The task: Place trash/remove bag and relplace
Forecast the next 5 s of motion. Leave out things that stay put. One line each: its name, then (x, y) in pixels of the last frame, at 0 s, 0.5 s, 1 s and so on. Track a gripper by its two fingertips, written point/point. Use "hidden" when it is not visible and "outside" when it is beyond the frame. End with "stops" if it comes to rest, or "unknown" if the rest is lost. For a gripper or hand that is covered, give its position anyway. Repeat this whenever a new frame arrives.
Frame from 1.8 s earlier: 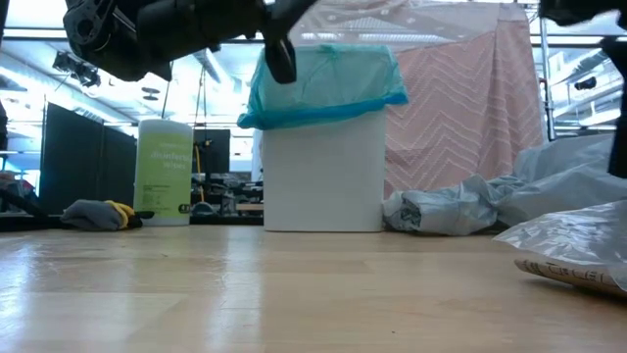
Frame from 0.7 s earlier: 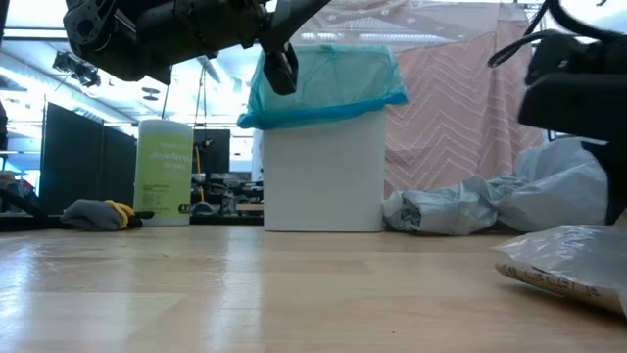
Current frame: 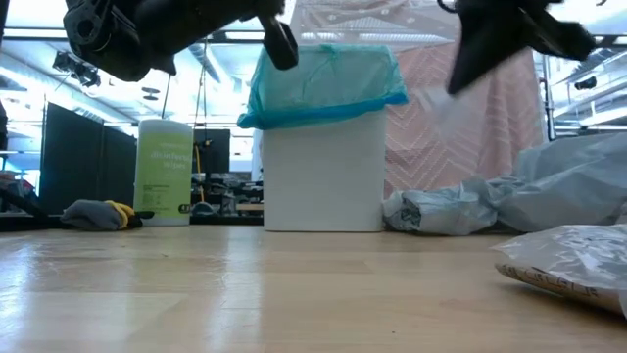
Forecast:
small clear plastic wrapper: (446, 116) (391, 69) (347, 31) hidden hidden hidden hidden hidden hidden hidden hidden
dark snack wrapper: hidden hidden hidden hidden hidden hidden hidden hidden hidden (453, 123) (344, 25)
brown paper bag: (570, 277) (570, 277) (570, 277) (570, 277) (570, 277) (570, 277) (570, 277) (570, 277) (555, 270) (531, 262) (530, 267)
clear plastic bag: (576, 255) (576, 255) (576, 255) (576, 255) (576, 255) (576, 255) (576, 255) (576, 256) (575, 245) (567, 236) (560, 245)
robot's right gripper: (452, 93)/(452, 93) outside (346, 33)/(346, 33) (336, 41)/(346, 50) outside outside outside outside outside (384, 32)/(384, 32) (344, 7)/(344, 7)

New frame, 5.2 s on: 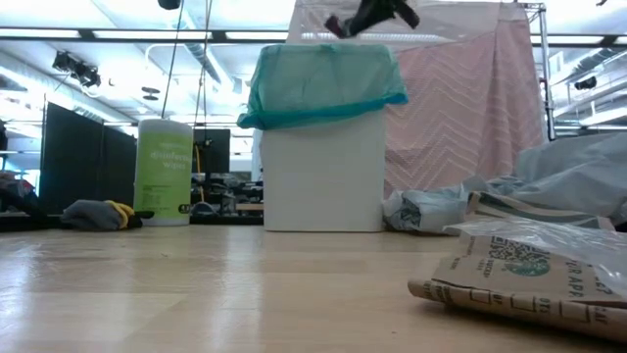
dark snack wrapper: (344, 25) (353, 6) hidden hidden hidden hidden hidden hidden hidden hidden hidden
brown paper bag: (530, 267) (530, 267) (530, 267) (530, 267) (530, 267) (523, 259) (480, 211) (402, 121) (324, 30) hidden hidden
clear plastic bag: (560, 245) (560, 245) (560, 245) (560, 245) (560, 245) (577, 247) (599, 257) (589, 273) (580, 289) stops
robot's right gripper: (351, 32)/(351, 32) (343, 2)/(351, 21) outside (489, 54)/(500, 99) (505, 131)/(513, 165) (512, 243)/(521, 265) (479, 224)/(479, 224) outside (342, 19)/(343, 20) outside outside/(466, 2)

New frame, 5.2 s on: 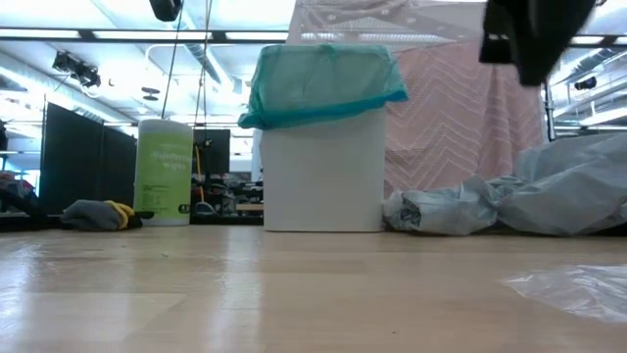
clear plastic bag: (580, 289) (580, 289) (583, 297) (586, 307) (537, 312) (348, 22) (343, 16) (333, 34) hidden hidden hidden
robot's right gripper: (558, 44)/(542, 81) (556, 199)/(539, 213) outside/(598, 240) outside (552, 291)/(552, 291) (340, 43)/(340, 43) (340, 3)/(340, 3) (340, 24)/(345, 29) outside outside outside

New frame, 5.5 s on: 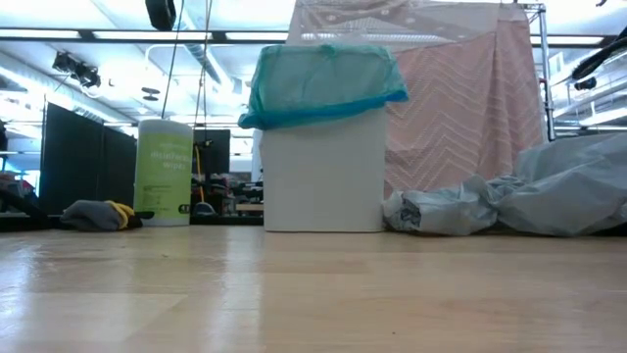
clear plastic film: hidden (603, 252) (603, 252) (603, 252) (602, 250) (553, 186) (474, 80) (382, 9) (335, 14) hidden hidden
robot's left gripper: outside outside outside outside outside outside outside outside outside outside (217, 30)/(219, 25)
robot's right gripper: outside (580, 203)/(580, 203) (456, 63)/(456, 63) outside outside outside (509, 117)/(509, 117) outside outside (314, 33)/(319, 40) outside/(328, 3)

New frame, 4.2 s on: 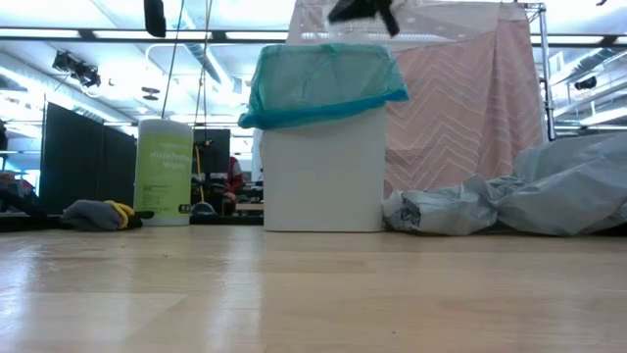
robot's left gripper: outside outside (219, 45)/(221, 40) (219, 51)/(221, 46) (219, 50)/(221, 46) (219, 50)/(221, 46) (219, 50)/(221, 45) (219, 50)/(221, 45) (219, 51)/(221, 46) (226, 82)/(228, 77) (256, 86)/(258, 81)
robot's right gripper: (328, 20)/(328, 20) (311, 22)/(319, 36) outside/(369, 1) (419, 21)/(435, 35) (402, 61)/(417, 79) (398, 82)/(412, 100) (380, 100)/(393, 116) (383, 98)/(395, 112) (384, 103)/(385, 104) (382, 93)/(382, 93) (398, 91)/(398, 91)

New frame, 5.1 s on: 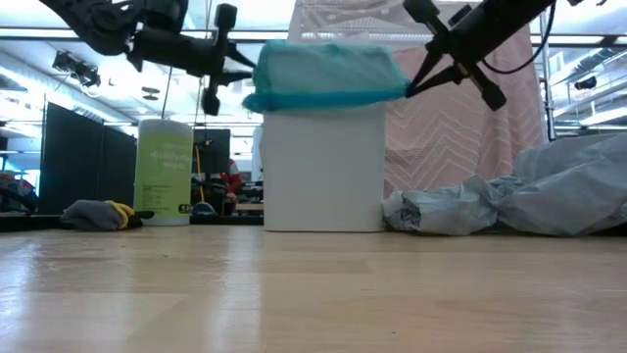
blue bin liner: (327, 77) (335, 73) (346, 64) (348, 55) stops
white trash bin: (324, 139) (331, 138) (346, 134) stops
gray trash bag roll: (529, 194) (531, 194) (537, 193) stops
robot's left gripper: (262, 75)/(263, 70) (260, 95)/(262, 91) (289, 71)/(290, 65) (284, 20)/(282, 14) (269, 75)/(269, 70) (252, 83)/(252, 80) (247, 96)/(247, 83) (259, 96)/(258, 79) (265, 91)/(264, 73) (265, 96)/(265, 78) (270, 93)/(269, 75)

